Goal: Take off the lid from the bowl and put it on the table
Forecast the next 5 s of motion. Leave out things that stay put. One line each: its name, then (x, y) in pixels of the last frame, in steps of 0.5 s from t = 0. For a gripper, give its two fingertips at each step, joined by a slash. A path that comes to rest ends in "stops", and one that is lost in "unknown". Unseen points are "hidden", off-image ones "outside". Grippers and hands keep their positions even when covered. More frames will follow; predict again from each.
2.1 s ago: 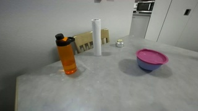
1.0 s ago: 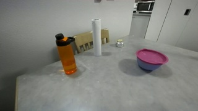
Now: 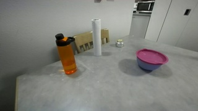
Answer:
gripper: outside outside (185, 1)/(171, 4) (173, 21)/(161, 26) (158, 32)/(152, 36) (160, 31)/(150, 36) (152, 45)/(139, 49) (151, 54)/(138, 55) (151, 53)/(135, 53) (153, 55)/(136, 59) (157, 51)/(141, 58)

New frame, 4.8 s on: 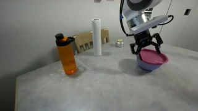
pink plastic lid: (152, 57) (152, 57) (152, 57) (152, 57) (152, 57) (152, 57) (152, 57) (153, 57) (148, 55) (135, 56) (130, 64)
gripper: (158, 53)/(142, 60) (152, 50)/(137, 56) (148, 50)/(133, 54) (148, 52)/(133, 56) (146, 54)/(133, 57) (141, 57)/(135, 58) (139, 57)/(137, 57) (140, 56)/(139, 56) (136, 52)/(135, 53) (120, 53)/(119, 54) (115, 62)/(113, 63)

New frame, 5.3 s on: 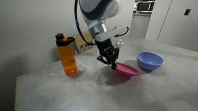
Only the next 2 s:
pink plastic lid: (126, 69) (126, 71) (125, 73) stops
gripper: (115, 68)/(114, 69) (117, 69)/(114, 71) (116, 59)/(108, 66) (117, 40)/(104, 47) (124, 32)/(111, 38)

